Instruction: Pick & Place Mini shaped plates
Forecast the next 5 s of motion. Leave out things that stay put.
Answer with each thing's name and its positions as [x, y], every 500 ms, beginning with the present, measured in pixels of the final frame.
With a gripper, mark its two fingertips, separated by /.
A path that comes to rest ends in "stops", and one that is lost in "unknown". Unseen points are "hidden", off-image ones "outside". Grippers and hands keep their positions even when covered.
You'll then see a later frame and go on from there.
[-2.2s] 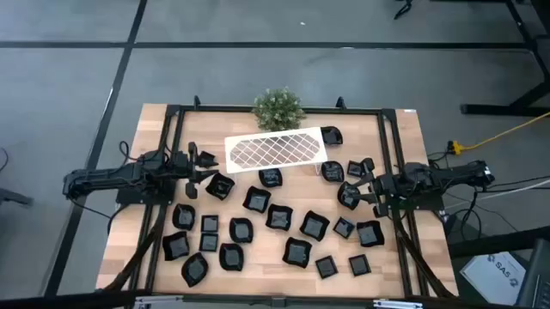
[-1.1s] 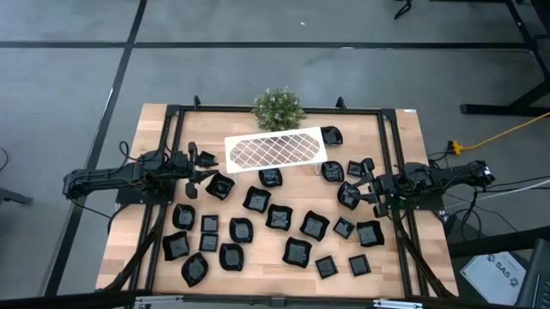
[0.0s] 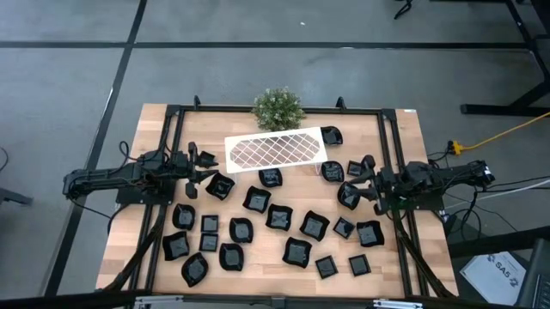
black leaf-shaped mini plate: [333, 172] [333, 172] [333, 172] [333, 172] [333, 172] [333, 172] [333, 172] [333, 171] [335, 171] [342, 166] [341, 149]
robot's right gripper: [349, 191]/[347, 184] [342, 180]/[342, 172] [336, 174]/[336, 167] [331, 179]/[333, 168] [330, 187]/[332, 178] [329, 185]/[330, 177] [329, 186]/[330, 178] [329, 184]/[330, 179] [332, 181]/[332, 181] [336, 175]/[336, 175] [337, 161]/[338, 160]

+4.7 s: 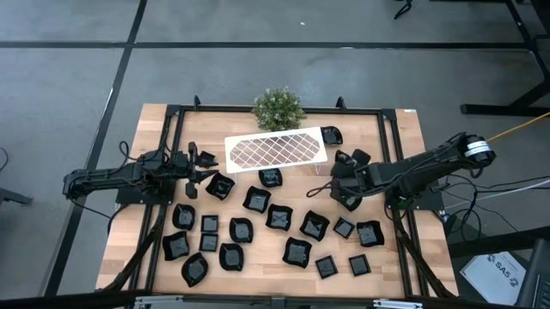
black leaf-shaped mini plate: [345, 160] [339, 142] [313, 142] [309, 143] stops
robot's right gripper: [338, 170]/[338, 170] [333, 152]/[333, 151] [314, 153]/[314, 153] [309, 155]/[309, 155] [308, 153]/[308, 148] [306, 155]/[309, 145] [307, 164]/[308, 153] [326, 181]/[329, 171] [342, 166]/[346, 157] [351, 149]/[359, 143] [351, 138]/[358, 133]

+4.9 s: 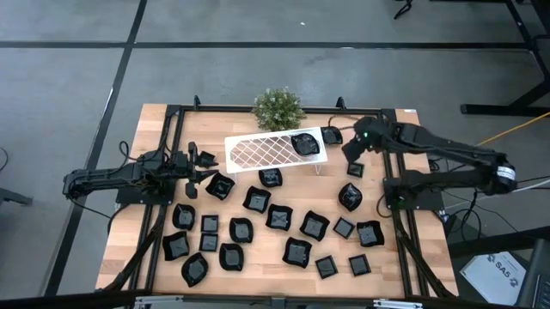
black leaf-shaped mini plate: [331, 136] [331, 136] [331, 136] [331, 136] [331, 136] [334, 134] [338, 129] [335, 125] [331, 122] [326, 124] [317, 137]
robot's right gripper: [351, 140]/[358, 135] [347, 128]/[354, 124] [340, 131]/[346, 128] [337, 134]/[343, 131] [337, 135]/[341, 133] [339, 133]/[340, 133] [349, 122]/[349, 122] [356, 107]/[356, 107] [349, 105]/[349, 105] [330, 121]/[330, 121] [323, 132]/[323, 132]

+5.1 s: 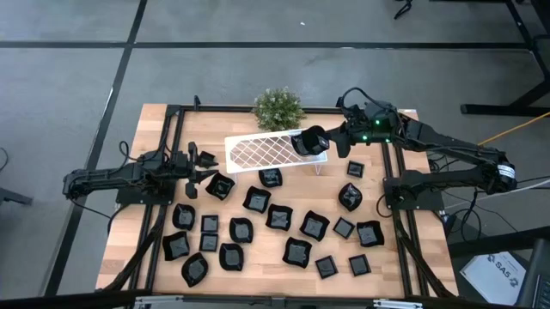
black leaf-shaped mini plate: [315, 140] [313, 148] [308, 151] stops
robot's right gripper: [322, 134]/[322, 133] [320, 140]/[320, 140] [314, 146]/[314, 146] [316, 136]/[316, 136] [314, 138]/[315, 137] [316, 135]/[316, 134] [321, 150]/[322, 149] [324, 182]/[324, 180] [326, 200]/[326, 198] [330, 211]/[330, 210] [336, 217]/[336, 215]

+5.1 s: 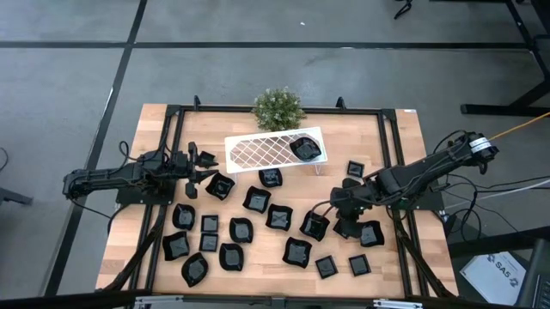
black leaf-shaped mini plate: hidden hidden hidden hidden hidden hidden hidden [350, 195] [350, 194] hidden [341, 157]
robot's right gripper: [336, 217]/[336, 215] [336, 217]/[336, 215] [336, 217]/[336, 215] [337, 217]/[339, 211] [339, 209]/[343, 203] [338, 205]/[342, 200] [338, 204]/[341, 200] [340, 202]/[340, 202] [340, 201]/[340, 201] [337, 186]/[337, 186] [335, 164]/[335, 164]

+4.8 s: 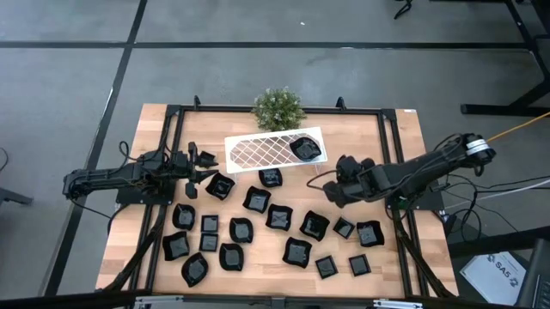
black leaf-shaped mini plate: [347, 168] [333, 140] [321, 138] [310, 144] [303, 148] stops
robot's right gripper: [337, 173]/[337, 173] [329, 148]/[329, 148] [309, 151]/[309, 151] [304, 158]/[304, 158] [310, 160]/[310, 160] [313, 157]/[312, 157] [313, 155]/[312, 152] [307, 178]/[306, 172] [308, 216]/[307, 211] [329, 240]/[329, 235] [341, 229]/[343, 224]

